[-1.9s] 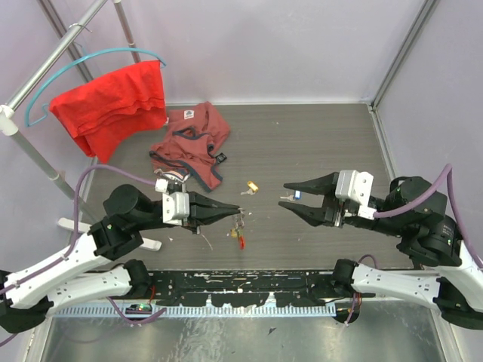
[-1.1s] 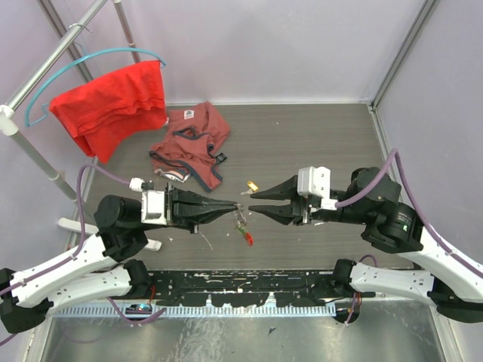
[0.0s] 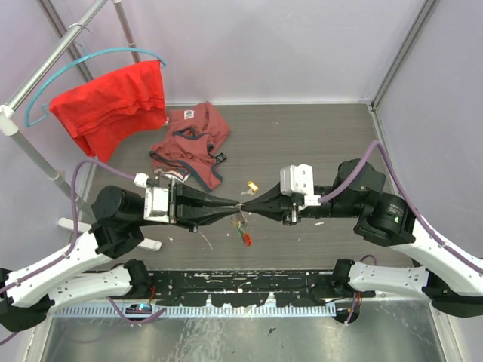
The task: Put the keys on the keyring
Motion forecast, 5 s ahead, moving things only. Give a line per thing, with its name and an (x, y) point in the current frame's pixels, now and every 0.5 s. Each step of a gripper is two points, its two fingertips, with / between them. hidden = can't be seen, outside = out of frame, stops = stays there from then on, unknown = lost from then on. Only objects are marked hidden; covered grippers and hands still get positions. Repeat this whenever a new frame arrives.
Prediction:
keyring with red, green and yellow tagged keys: (241, 225) (243, 223) (244, 221) (246, 221) (244, 224) (241, 225) (235, 227) (229, 233) (226, 238) (224, 240) (219, 240)
robot's left gripper: (239, 204)/(240, 208) (236, 201)/(236, 211) (241, 202)/(241, 209) (243, 203)/(244, 209) (244, 204)/(244, 207) (244, 204)/(244, 204) (236, 207)/(236, 207) (229, 217)/(229, 217) (225, 227)/(225, 227) (220, 234)/(220, 234) (215, 236)/(215, 236)
robot's right gripper: (241, 205)/(241, 205) (247, 205)/(247, 205) (249, 206)/(249, 206) (248, 206)/(248, 206) (247, 206)/(247, 206) (246, 205)/(246, 205) (260, 205)/(262, 193) (262, 200)/(266, 188) (262, 199)/(265, 188) (256, 193)/(261, 183) (252, 190)/(261, 178)

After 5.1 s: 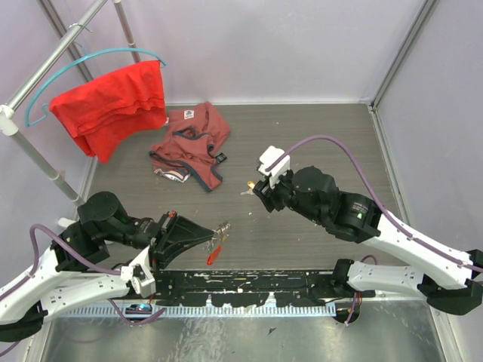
keyring with red, green and yellow tagged keys: (218, 241) (221, 244) (224, 227) (223, 203) (221, 199) (220, 200) (225, 201) (222, 202) stops
robot's left gripper: (215, 236)/(215, 236) (217, 237)/(217, 237) (221, 212)/(221, 212) (217, 183)/(217, 183) (218, 177)/(218, 177) (219, 179)/(219, 179) (220, 181)/(220, 181) stops
robot's right gripper: (256, 188)/(266, 176) (278, 179)/(290, 173) (277, 180)/(288, 175) (282, 180)/(293, 177) (295, 188)/(305, 189) (295, 198)/(304, 196) (291, 197)/(302, 195) (289, 193)/(302, 190) (289, 196)/(299, 193) (292, 201)/(300, 199) (289, 203)/(289, 203)

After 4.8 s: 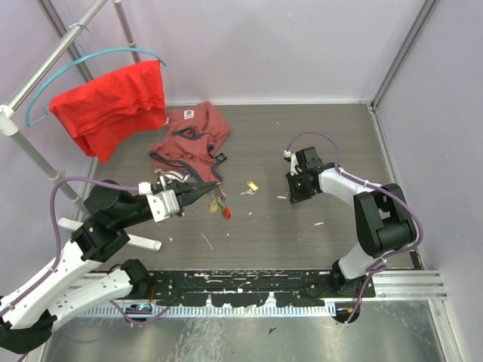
keyring with red, green and yellow tagged keys: (220, 204) (220, 204) (220, 203) (221, 202) (222, 203) (222, 203) (221, 203) (225, 203) (226, 206) (225, 213) (226, 211)
key with blue tag: (288, 197) hidden (287, 197) (287, 197) (287, 197) (287, 197) (286, 196) (287, 185) (285, 173) (279, 175) (270, 178)
robot's left gripper: (218, 183)/(218, 183) (218, 183)/(218, 183) (218, 184)/(218, 184) (218, 184)/(218, 184) (217, 184)/(217, 184) (217, 184)/(217, 184) (217, 184)/(217, 184) (221, 184)/(221, 184) (225, 188)/(225, 188) (222, 196)/(222, 196) (222, 199)/(222, 199)
robot's right gripper: (293, 202)/(294, 202) (279, 200)/(284, 199) (285, 196)/(293, 194) (289, 199)/(294, 197) (290, 200)/(294, 199) (289, 200)/(293, 199) (290, 198)/(291, 198) (289, 183)/(289, 183) (292, 164)/(292, 164) (283, 168)/(283, 168) (280, 176)/(280, 176)

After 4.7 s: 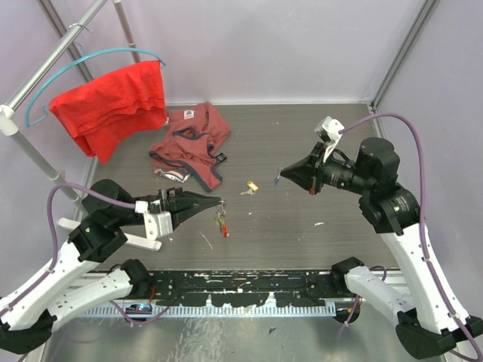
keyring with red, green and yellow tagged keys: (222, 218) (230, 204) (237, 193) (236, 190) (237, 184) (240, 181) stops
key with blue tag: (278, 177) (262, 179) (248, 180) (244, 176) (244, 174) (247, 173) (246, 172) (244, 171) (244, 170) (245, 168) (247, 164)
robot's left gripper: (222, 200)/(222, 200) (226, 193)/(226, 193) (234, 176)/(234, 176) (237, 172)/(237, 172) (236, 165)/(236, 165) (238, 161)/(238, 161) stops
robot's right gripper: (282, 171)/(282, 171) (263, 179)/(263, 179) (251, 175)/(251, 175) (244, 171)/(244, 171) (245, 168)/(245, 168) (250, 166)/(250, 166) (249, 165)/(249, 165) (245, 165)/(245, 165) (246, 162)/(246, 162) (248, 160)/(248, 160) (250, 157)/(250, 157)

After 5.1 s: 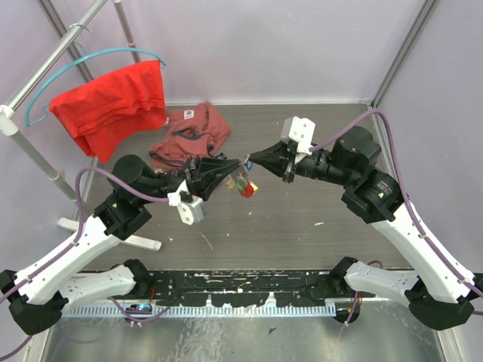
keyring with red, green and yellow tagged keys: (241, 182) (241, 182) (242, 183) (243, 182) (243, 182) (245, 190) (238, 203) (236, 209) (236, 209) (235, 205) (234, 200)
key with blue tag: (248, 164) (249, 168) (250, 172) (250, 170) (252, 166) (255, 165) (259, 165) (260, 167) (261, 169) (261, 170) (257, 169)
robot's left gripper: (240, 162)/(240, 162) (240, 163)/(240, 163) (242, 164)/(242, 164) (243, 164)/(243, 164) (243, 165)/(243, 165) (245, 172)/(245, 172) (238, 185)/(238, 185) (231, 197)/(231, 197) (233, 198)/(233, 198) (230, 197)/(230, 197) (230, 191)/(230, 191)
robot's right gripper: (250, 156)/(250, 156) (252, 160)/(252, 160) (251, 168)/(251, 168) (250, 165)/(250, 165) (254, 158)/(254, 158) (258, 159)/(258, 159) (262, 158)/(262, 158) (262, 159)/(262, 159) (264, 164)/(264, 164) (264, 164)/(264, 164) (257, 163)/(257, 163)

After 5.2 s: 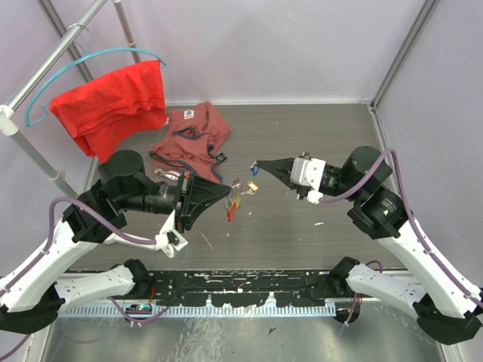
keyring with red, green and yellow tagged keys: (233, 198) (231, 194) (230, 197) (227, 201) (229, 201) (234, 201) (237, 202) (241, 205) (241, 206) (241, 204) (234, 194)
key with blue tag: (254, 168) (249, 175) (259, 208) (269, 221) stops
robot's left gripper: (231, 191)/(231, 191) (228, 186)/(228, 186) (226, 188)/(226, 188) (225, 190)/(225, 190) (228, 188)/(228, 188) (235, 188)/(235, 188) (238, 189)/(238, 189) stops
robot's right gripper: (257, 162)/(257, 162) (250, 176)/(250, 176) (262, 205)/(262, 205) (270, 213)/(274, 211) (273, 166)/(280, 160) (260, 166)/(264, 154) (253, 183)/(253, 174) (245, 193)/(245, 185) (243, 195)/(243, 190) (242, 191)/(242, 188) (241, 188)/(241, 188)

